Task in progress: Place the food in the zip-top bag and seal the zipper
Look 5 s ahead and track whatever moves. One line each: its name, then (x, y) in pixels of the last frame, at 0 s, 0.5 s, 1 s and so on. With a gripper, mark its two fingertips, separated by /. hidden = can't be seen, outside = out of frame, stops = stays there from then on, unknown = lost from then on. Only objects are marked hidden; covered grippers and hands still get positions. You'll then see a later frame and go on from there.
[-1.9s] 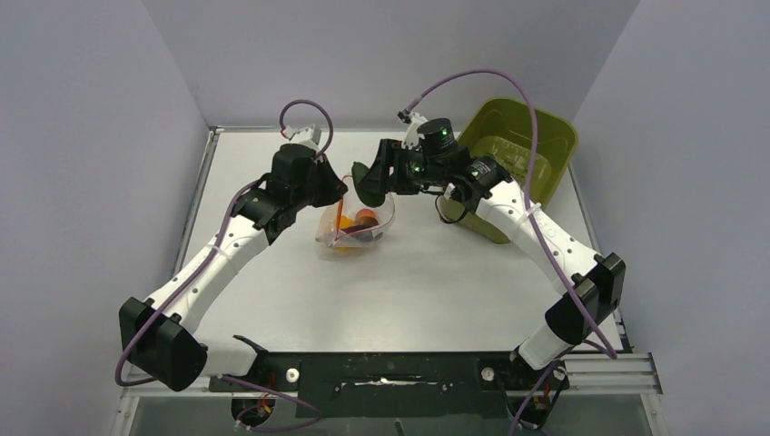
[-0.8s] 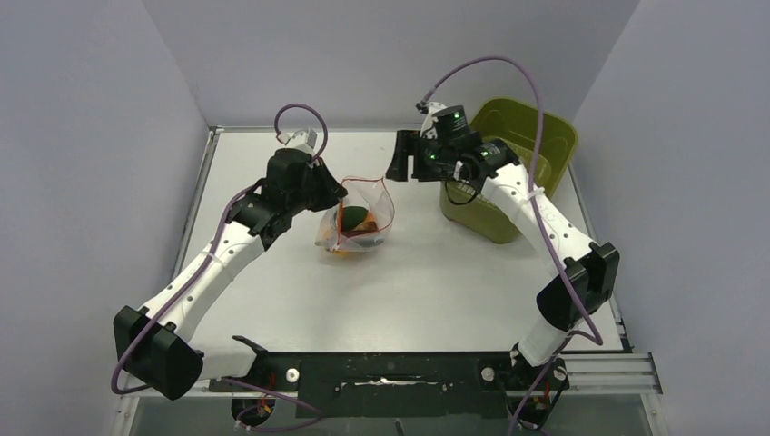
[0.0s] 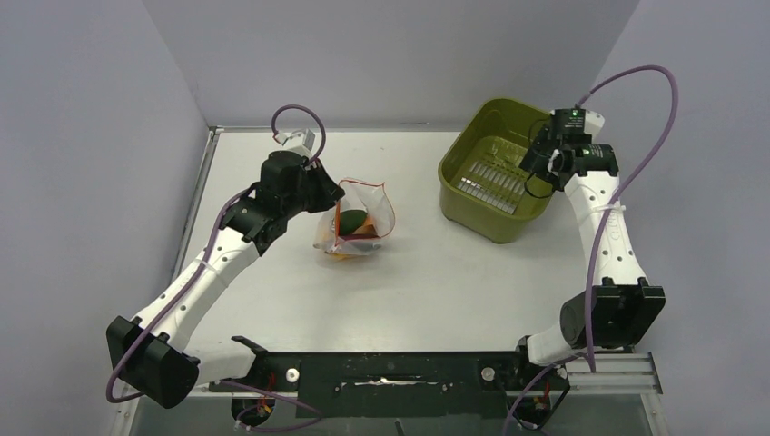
olive green plastic bin: (508, 170) (508, 170) (508, 170) (498, 173) (487, 163) (490, 168) (495, 172) (504, 173) (511, 173) stops
robot's right gripper: (531, 169)/(557, 182) (541, 177)/(563, 189) (544, 189)/(552, 192) (547, 186)/(548, 187) (543, 160)/(545, 160) (545, 148)/(547, 147) (552, 149)/(554, 148) (552, 157)/(554, 156) (555, 168)/(562, 168) (552, 158)/(574, 158) (469, 162)/(483, 142)

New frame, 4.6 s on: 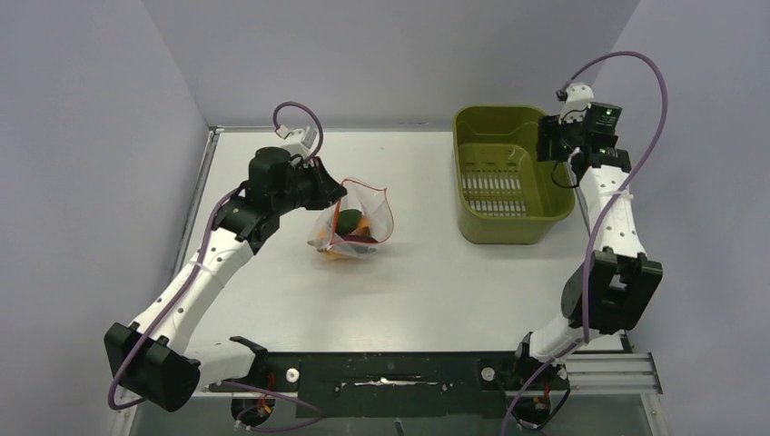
dark green avocado: (349, 222) (356, 228) (363, 234) (366, 237) (362, 233) (368, 226) (368, 226) (368, 226) (368, 226) (368, 226) hidden
clear zip-top bag with red zipper: (353, 220) (357, 228) (362, 235) (365, 238) (366, 234) (376, 231) (376, 231) (377, 231) (378, 231) (376, 232) (372, 234)
yellow bell pepper: (333, 247) (343, 248) (353, 250) (356, 252) (352, 257) stops
purple eggplant: (351, 245) (357, 250) (362, 255) (364, 258) (363, 257) (373, 254) stops
orange-red peach: (361, 225) (369, 236) (376, 247) (380, 249) (378, 241) (384, 236) (384, 236) (384, 236) (384, 236) (384, 236) hidden
brown round fruit: (361, 234) (367, 244) (374, 255) (376, 259) (374, 251) (377, 246) (377, 246) (377, 246) (377, 246) (377, 246) hidden
robot's left gripper: (346, 190)/(346, 190) (351, 196)/(351, 196) (353, 206)/(353, 206) (357, 210)/(357, 210) (352, 209)/(356, 212) (335, 220)/(343, 231) (337, 240)/(344, 252) (348, 244)/(350, 247) (349, 245)/(349, 245) (352, 245)/(352, 245) (353, 238)/(353, 238)
robot's right gripper: (538, 145)/(560, 142) (445, 180)/(455, 158) (391, 219)/(391, 193) (379, 213)/(380, 204) (392, 198)/(392, 198) (400, 198)/(400, 198) (401, 197)/(401, 197) (401, 197)/(401, 197) (399, 195)/(404, 186) (370, 222)/(372, 205) (355, 244)/(354, 232)

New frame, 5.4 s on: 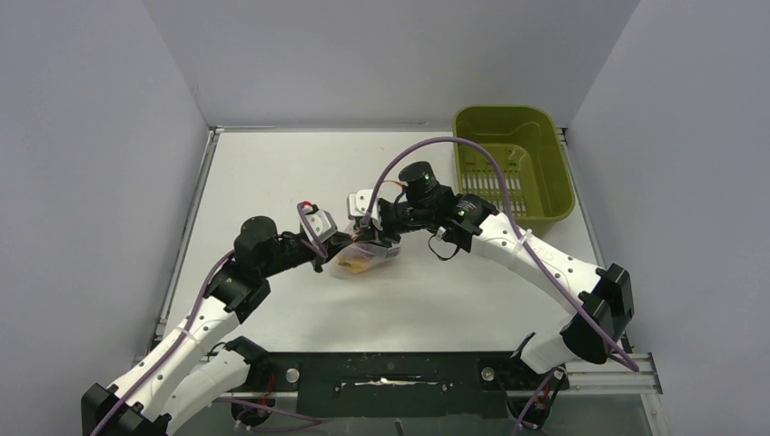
dark green avocado: hidden hidden hidden hidden hidden hidden hidden (377, 246) (381, 248) (391, 250) (399, 254)
clear zip-top bag with red zipper: (371, 235) (369, 235) (369, 235) (372, 237) (373, 240) (372, 240) (372, 241) (374, 250) (378, 255) (385, 255) (392, 255)
yellow bell pepper: (353, 264) (353, 265) (353, 265) (354, 265) (355, 266) (355, 266) (355, 266) (355, 271) (360, 276) (368, 274) (373, 273)
orange-red peach: hidden hidden hidden hidden (389, 253) (389, 254) (389, 254) (393, 267) (399, 270) (410, 270) (416, 271)
brown round fruit: hidden hidden hidden hidden hidden hidden hidden (380, 272) (386, 274) (398, 273) (402, 273)
robot's right gripper: (354, 240)/(353, 231) (352, 241)/(352, 235) (354, 240)/(354, 238) (367, 238)/(367, 236) (369, 236)/(369, 234) (367, 236)/(367, 234) (369, 235)/(369, 233) (375, 229)/(375, 227) (389, 225)/(389, 223) (409, 221)/(409, 219) (434, 226)/(435, 224)

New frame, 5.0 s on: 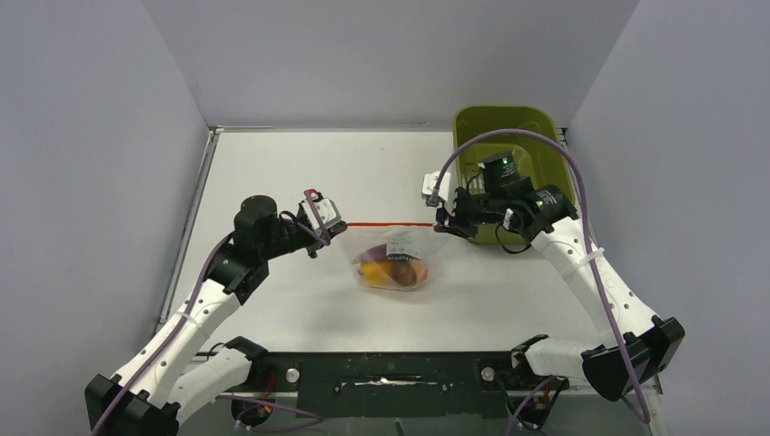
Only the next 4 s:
dark green avocado: (399, 254) (397, 255) (394, 253) (386, 267) hidden hidden hidden hidden hidden
clear zip-top bag with red zipper: (392, 255) (392, 253) (390, 250) (382, 260) (374, 240) (364, 221) (355, 216) (349, 214) (348, 214)
yellow bell pepper: (373, 273) (371, 271) (369, 267) (360, 277) (353, 267) (349, 255) (345, 250) (340, 247) (340, 245)
purple eggplant: (379, 254) (378, 252) (376, 249) (367, 259) (360, 244) (353, 229) (348, 224) (342, 221) (339, 218)
orange-red peach: (416, 271) (413, 273) (410, 272) (399, 287) (394, 267) (388, 247) (381, 236) (375, 226) (372, 222)
brown round fruit: (402, 273) (397, 273) (394, 272) (382, 285) (380, 265) (375, 242) (366, 231) (358, 222) (353, 219)
robot's left gripper: (346, 226)/(346, 226) (347, 214)/(347, 214) (346, 212)/(346, 212) (337, 219)/(337, 219) (336, 203)/(336, 203) (306, 191)/(315, 191) (285, 203)/(310, 195) (289, 222)/(312, 214) (286, 226)/(310, 221)
robot's right gripper: (436, 226)/(436, 224) (456, 232)/(456, 230) (454, 227)/(455, 225) (433, 252)/(434, 249) (410, 225)/(426, 191) (419, 176)/(452, 152) (423, 177)/(458, 170) (425, 193)/(460, 196) (434, 221)/(465, 225)

